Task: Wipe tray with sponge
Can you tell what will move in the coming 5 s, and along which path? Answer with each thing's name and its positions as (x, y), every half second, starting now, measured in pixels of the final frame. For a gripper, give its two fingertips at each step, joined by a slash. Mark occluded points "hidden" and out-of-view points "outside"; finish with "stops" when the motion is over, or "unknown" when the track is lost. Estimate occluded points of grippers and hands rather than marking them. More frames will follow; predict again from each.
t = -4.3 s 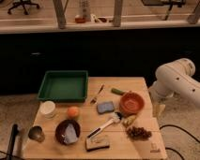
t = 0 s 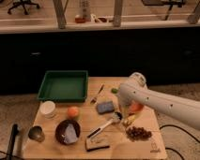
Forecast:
blue sponge: (105, 107) (105, 107) (105, 107) (105, 107) (105, 107) (105, 107) (104, 106) (103, 105) (102, 103) (101, 102) (100, 101)
robot's right gripper: (125, 116)/(117, 97) (122, 117)/(115, 98) (120, 118)/(113, 99) (114, 118)/(107, 99) (109, 118)/(102, 99) (106, 116)/(100, 98) (106, 115)/(100, 98) (109, 115)/(104, 100) (108, 110)/(106, 105) (107, 108)/(106, 107) (104, 103)/(104, 102)

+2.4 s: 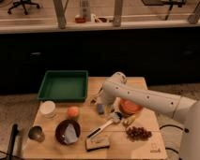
blue sponge: (105, 107) (104, 106) (103, 105) (102, 104) (101, 102) (100, 101) (99, 100) (98, 99) (95, 98) (92, 97) (89, 96)
robot's right gripper: (106, 116)/(100, 98) (105, 115)/(100, 98) (109, 116)/(104, 99) (108, 111)/(106, 104) (107, 108)/(106, 107) (104, 104)/(104, 103) (105, 100)/(105, 99) (102, 96)/(102, 95) (98, 93)/(98, 92) (94, 91)/(93, 90) (90, 89)/(90, 88)

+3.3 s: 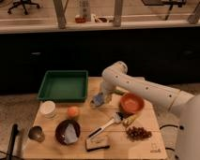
blue sponge: (99, 99) (96, 98) (93, 98) (90, 97) (87, 96) (84, 95) (81, 94) (78, 93) (75, 92) (72, 91) (69, 91)
robot's right gripper: (103, 98)/(102, 97) (100, 95)/(99, 94) (96, 92)/(96, 91) (92, 90)/(92, 89) (89, 88)/(88, 87) (85, 88)/(84, 87) (80, 89)/(80, 88) (77, 88)/(76, 88) (74, 88)/(73, 87) (72, 88)/(71, 87) (71, 88)/(70, 87)

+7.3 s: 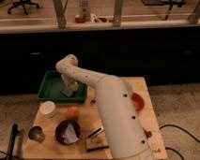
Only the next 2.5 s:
blue sponge: (68, 91) (66, 90) (65, 89) (63, 89) (65, 93) (71, 92)
robot's right gripper: (70, 88)/(70, 88) (73, 87)/(72, 86) (70, 85)/(70, 85) (64, 88)/(63, 87) (66, 92)/(65, 92) (72, 89)/(72, 88)

